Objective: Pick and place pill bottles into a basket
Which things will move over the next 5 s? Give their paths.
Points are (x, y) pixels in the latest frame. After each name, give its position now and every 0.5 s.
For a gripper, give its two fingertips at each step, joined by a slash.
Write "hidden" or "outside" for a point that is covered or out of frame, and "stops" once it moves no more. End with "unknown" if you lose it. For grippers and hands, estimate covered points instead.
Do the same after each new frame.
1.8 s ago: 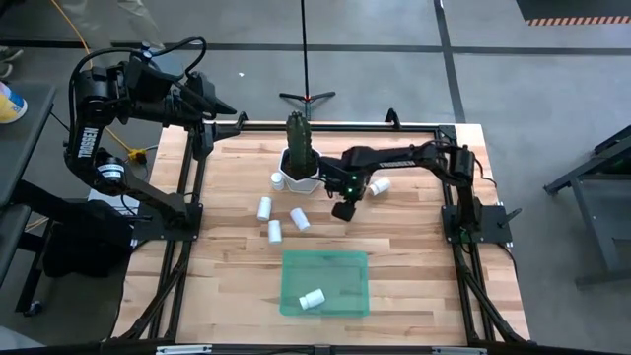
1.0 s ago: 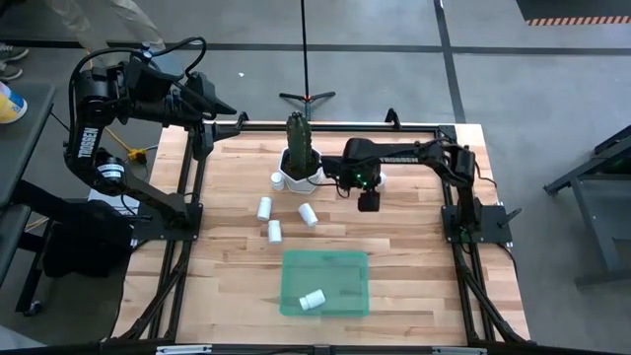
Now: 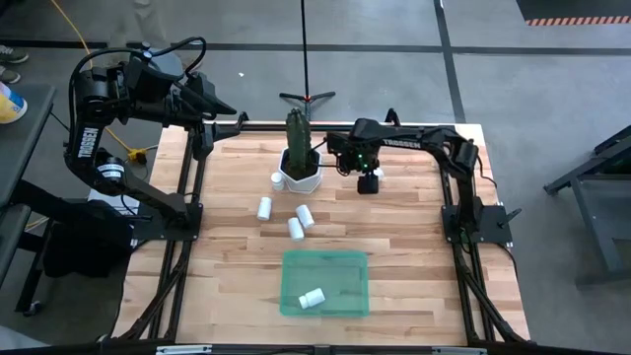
white pill bottle: (374, 176) (374, 176) (374, 177) (376, 180) (375, 186) (371, 193) (360, 205) (350, 217) (331, 213) (321, 208) (320, 210)
robot's left gripper: (235, 113)/(240, 134) (235, 113)/(240, 134) (235, 113)/(240, 134) (235, 113)/(240, 134) (235, 113)/(240, 134) (235, 113)/(240, 134) (235, 113)/(240, 134) (235, 113)/(240, 134) (237, 114)/(242, 134) (264, 130)/(266, 149) (284, 164)/(281, 183)
robot's right gripper: (373, 182)/(373, 169) (382, 185)/(382, 172) (377, 186)/(377, 174) (377, 190)/(377, 178) (373, 198)/(376, 189) (368, 198)/(370, 191) (370, 212)/(373, 205) (364, 232)/(366, 225) (323, 224)/(325, 215) (315, 214)/(316, 204) (315, 217)/(317, 207)

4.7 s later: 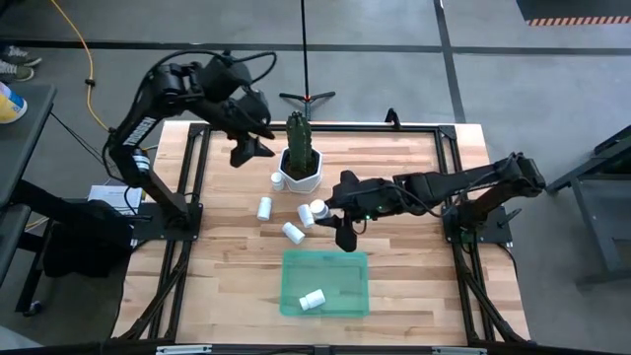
white pill bottle: (320, 209) (320, 210) (320, 211) (320, 211) (320, 210) (320, 208) (318, 209) (314, 214) (306, 236) (306, 258) hidden
robot's left gripper: (273, 139)/(273, 157) (298, 176)/(293, 196) (315, 197)/(310, 217) (317, 195)/(314, 214) (317, 199)/(314, 218) (320, 200)/(318, 217) (320, 203)/(318, 216) (314, 206)/(312, 218) (302, 228)/(300, 241) (306, 249)/(305, 262) (299, 254)/(300, 267)
robot's right gripper: (315, 220)/(317, 209) (314, 215)/(315, 205) (315, 219)/(315, 208) (316, 222)/(316, 212) (315, 222)/(315, 211) (315, 221)/(315, 210) (317, 225)/(317, 213) (344, 233)/(345, 217) (368, 213)/(372, 198) (370, 196)/(374, 182) (366, 187)/(372, 174)

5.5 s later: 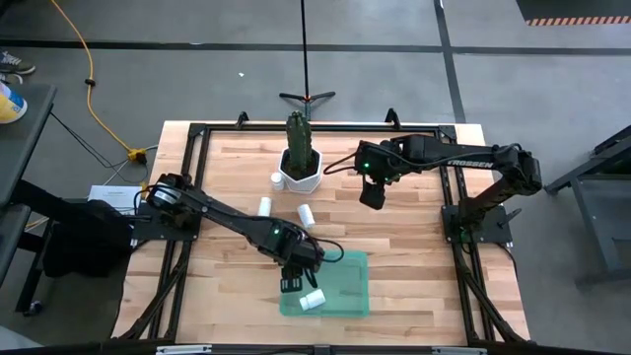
robot's left gripper: (295, 258)/(297, 271) (294, 261)/(295, 274) (297, 257)/(298, 279) (303, 234)/(304, 259) (278, 200)/(281, 226) (245, 175)/(251, 201) (222, 166)/(228, 191) stops
robot's right gripper: (366, 188)/(371, 175) (364, 189)/(369, 176) (363, 191)/(368, 177) (362, 192)/(367, 179) (349, 201)/(355, 189) (321, 208)/(327, 198) (307, 213)/(315, 205) (302, 214)/(310, 206) (305, 214)/(313, 206) stops

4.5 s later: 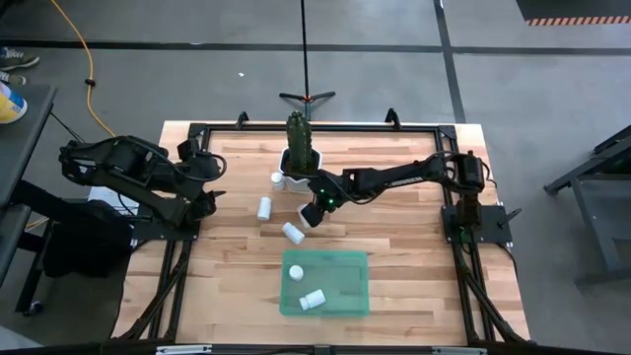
white pill bottle: (306, 216) (305, 216) (305, 216) (304, 216) (303, 218) (301, 220) (299, 229) (298, 236) (306, 238) (318, 234) (320, 233)
white pill bottle: (293, 233) (293, 233) (293, 233) (293, 233) (293, 233) (293, 233) (280, 240) (259, 247) (239, 249) (226, 252) (216, 254)
robot's right gripper: (305, 215)/(313, 208) (303, 218)/(311, 211) (304, 221)/(313, 214) (305, 223)/(312, 217) (307, 224)/(312, 219) (308, 224)/(311, 221) (307, 226)/(308, 225) (296, 229)/(304, 220) (298, 223)/(301, 206) (307, 214)/(320, 202) (318, 230)/(332, 219)

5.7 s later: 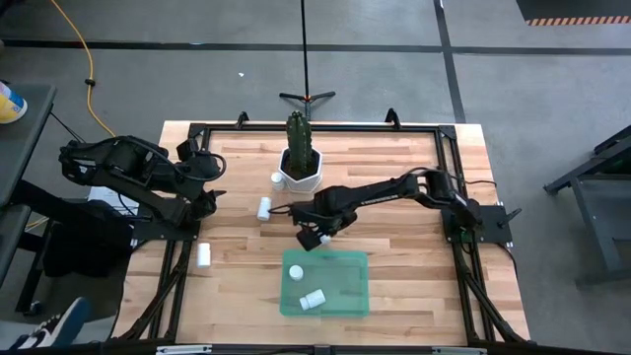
white pill bottle: (322, 233) (315, 237) (314, 236) (313, 234) (303, 227) (294, 220) (276, 205) (286, 176) (287, 179) (288, 184) (289, 190)
white pill bottle: (203, 255) (212, 254) (218, 253) (220, 254) (216, 254) (212, 254) (215, 254) stops
robot's left gripper: (219, 167)/(226, 192) (219, 169)/(226, 193) (219, 169)/(226, 193) (219, 169)/(226, 193) (219, 169)/(227, 193) (223, 169)/(230, 193) (224, 169)/(231, 193) (233, 166)/(241, 191) (267, 170)/(273, 197) (277, 171)/(282, 199) (289, 179)/(295, 206)
robot's right gripper: (318, 242)/(333, 232) (307, 247)/(322, 239) (306, 243)/(317, 236) (311, 245)/(317, 238) (310, 244)/(315, 238) (297, 231)/(301, 224) (281, 212)/(284, 203) (293, 187)/(295, 177) (296, 187)/(298, 176) (294, 194)/(294, 183) (293, 199)/(292, 188)

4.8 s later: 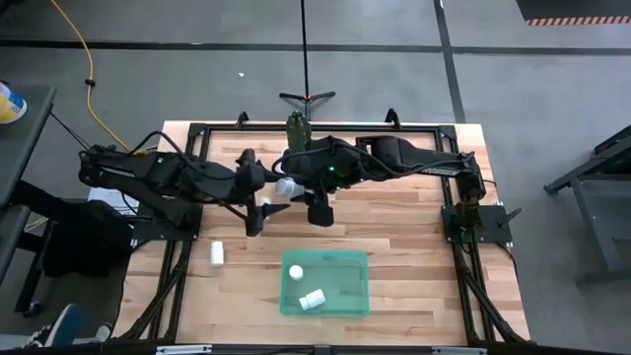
white pill bottle: (289, 188) (290, 191) (290, 192) (291, 194) (290, 195) (295, 212) (301, 232) (308, 247) (312, 252) hidden hidden
robot's left gripper: (285, 178)/(290, 205) (290, 178)/(296, 206) (290, 181)/(294, 206) (291, 187)/(293, 203) (289, 190)/(292, 205) (289, 203)/(290, 218) (304, 223)/(305, 238) (311, 240)/(313, 254) (314, 246)/(315, 260) (314, 252)/(315, 265) (314, 258)/(315, 271)
robot's right gripper: (293, 197)/(293, 186) (294, 201)/(293, 190) (294, 201)/(293, 190) (294, 202)/(293, 191) (297, 204)/(297, 187) (327, 177)/(331, 158) (339, 163)/(345, 144) (352, 143)/(359, 126) (376, 147)/(380, 128) (377, 171)/(379, 152) (385, 176)/(387, 160)

